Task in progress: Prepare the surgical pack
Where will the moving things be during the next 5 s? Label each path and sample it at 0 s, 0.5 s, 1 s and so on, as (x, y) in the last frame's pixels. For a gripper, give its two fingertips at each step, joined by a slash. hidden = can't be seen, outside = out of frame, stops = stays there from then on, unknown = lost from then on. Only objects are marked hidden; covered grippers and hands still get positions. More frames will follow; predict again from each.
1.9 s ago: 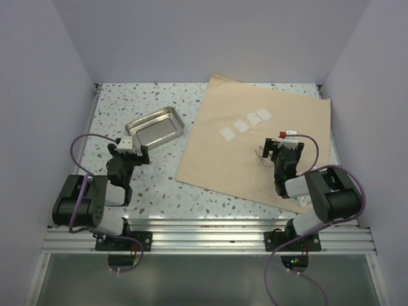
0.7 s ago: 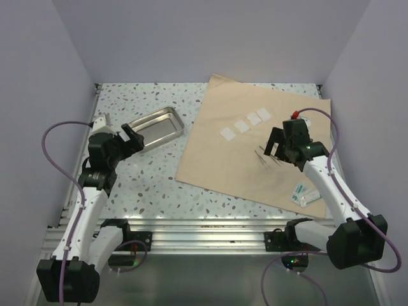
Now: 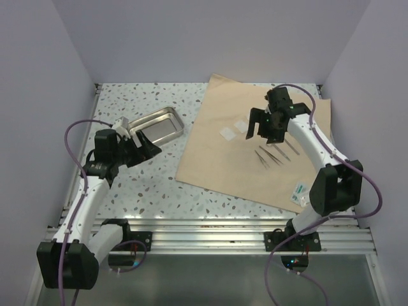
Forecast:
small steel tweezers: (262, 159) (262, 159) (262, 159) (259, 157) (253, 153) (230, 150) (201, 147) (195, 147) hidden hidden hidden
robot's left gripper: (145, 156)/(160, 150) (145, 163)/(159, 157) (148, 163)/(161, 158) (149, 163)/(162, 159) (151, 162)/(163, 159) (174, 157)/(186, 155) (193, 151)/(199, 150) (199, 151)/(199, 151) (184, 135)/(184, 135) (161, 129)/(161, 129) (163, 127)/(163, 127)
robot's right gripper: (247, 138)/(267, 142) (248, 146)/(266, 147) (253, 154)/(260, 154) (256, 155)/(262, 155) (259, 155)/(260, 155) (226, 140)/(226, 140) (198, 141)/(198, 141) (194, 141)/(194, 141) (217, 129)/(232, 133) (232, 163)/(249, 167) (231, 164)/(248, 168)

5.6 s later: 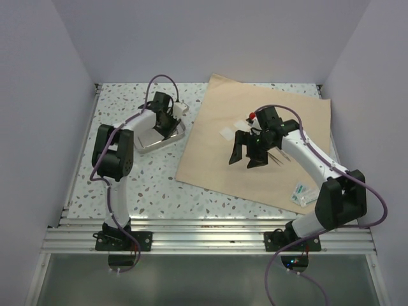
long steel tweezers: (271, 156) (271, 156) (271, 156) (271, 156) (262, 152) (246, 145) (229, 139) (213, 138) (208, 127) (180, 129) (167, 133)
robot's left gripper: (167, 134)/(170, 137) (160, 122)/(168, 125) (166, 134)/(176, 134) (171, 135)/(180, 135) (172, 136)/(180, 136) (179, 137)/(188, 138) (201, 143)/(208, 143) (210, 143)/(215, 142) (213, 137)/(213, 137) (169, 127)/(169, 127) (156, 130)/(156, 130)
robot's right gripper: (230, 163)/(247, 166) (240, 151)/(258, 153) (265, 153)/(274, 152) (263, 151)/(270, 150) (265, 151)/(267, 151) (265, 145)/(265, 145) (227, 132)/(227, 132) (212, 132)/(212, 132) (212, 127)/(220, 131) (238, 130)/(249, 135) (237, 134)/(249, 139)

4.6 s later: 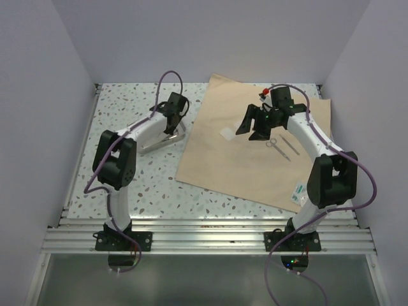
long steel tweezers: (172, 131) (165, 134) (162, 140) (161, 141) (161, 141) (161, 141) (161, 141) (161, 141) (161, 141) (161, 141) hidden
steel scissors: (278, 149) (278, 149) (278, 149) (278, 149) (278, 149) (278, 149) (278, 149) (279, 149) (275, 147) (251, 137) (217, 134)
robot's left gripper: (162, 129)/(162, 129) (158, 132)/(158, 132) (160, 138)/(163, 140) (159, 127)/(168, 130) (173, 130)/(181, 131) (178, 130)/(186, 132) (178, 131)/(186, 133) (178, 133)/(186, 134) (179, 134)/(188, 135) (193, 135)/(201, 134) (207, 138)/(215, 136)
robot's right gripper: (237, 133)/(249, 138) (237, 135)/(249, 140) (237, 135)/(248, 140) (252, 134)/(264, 136) (272, 140)/(283, 139) (275, 149)/(286, 146) (276, 149)/(282, 148) (278, 149)/(280, 148) (279, 147)/(280, 147) (250, 135)/(251, 135) (218, 133)/(219, 133)

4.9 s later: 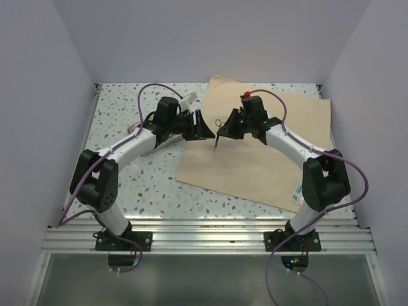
steel scissors: (218, 135) (212, 133) (184, 124) (165, 126) (171, 135) stops
steel scalpel handle: hidden hidden hidden hidden (289, 145) (289, 145) (289, 145) (289, 145) (283, 145) (275, 143) (268, 145)
robot's left gripper: (207, 137)/(215, 136) (211, 143)/(213, 142) (185, 134)/(185, 134) (162, 133)/(162, 133) (161, 136)/(166, 138) (164, 125)/(172, 126) (169, 129)/(177, 130) (170, 130)/(178, 130) (170, 132)/(178, 132) (176, 134)/(184, 134) (208, 137)/(215, 137)
robot's right gripper: (219, 133)/(220, 133) (213, 132)/(214, 133) (224, 123)/(235, 127) (231, 136)/(242, 138) (254, 130)/(267, 131) (280, 134)/(291, 133) (280, 137)/(287, 136) (280, 135)/(284, 134) (281, 134)/(281, 134) (279, 129)/(279, 129) (252, 134)/(253, 134)

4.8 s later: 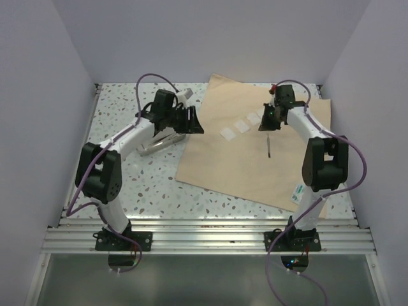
steel scalpel handle: (268, 145) (268, 145) (268, 145) (268, 145) (264, 144) (232, 138) (213, 140) (172, 125) (158, 121) (164, 130) (171, 129)
robot's left gripper: (196, 132)/(204, 132) (209, 139)/(217, 140) (208, 140)/(216, 141) (208, 141)/(216, 141) (208, 142)/(216, 143) (212, 143)/(220, 143) (214, 147)/(216, 147) (186, 134)/(186, 134) (161, 127)/(161, 127) (160, 136)/(162, 137) (151, 129)/(158, 131)
robot's right gripper: (260, 129)/(260, 129) (259, 134)/(266, 135) (264, 143)/(272, 143) (265, 146)/(270, 146) (266, 145)/(268, 145) (231, 136)/(232, 136) (214, 139)/(215, 139) (209, 117)/(217, 118) (224, 123)/(237, 129) (221, 136)/(230, 143) (224, 135)/(232, 142)

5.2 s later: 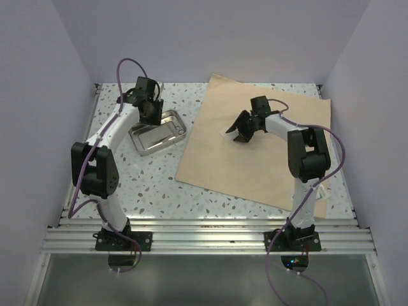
white gauze square: (228, 134) (228, 134) (227, 133) (226, 130) (229, 122) (237, 121) (238, 123) stops
robot's left gripper: (153, 124)/(160, 125) (159, 128)/(165, 129) (160, 129)/(167, 129) (161, 129)/(168, 129) (162, 129)/(169, 129) stops
robot's right gripper: (227, 132)/(234, 139) (231, 131)/(236, 137) (230, 133)/(235, 138) (231, 131)/(231, 131) (232, 119)/(232, 119) (242, 121)/(242, 121) (244, 125)/(244, 125) (245, 129)/(245, 129) (244, 124)/(248, 128) (245, 127)/(250, 132) (243, 124)/(247, 128)

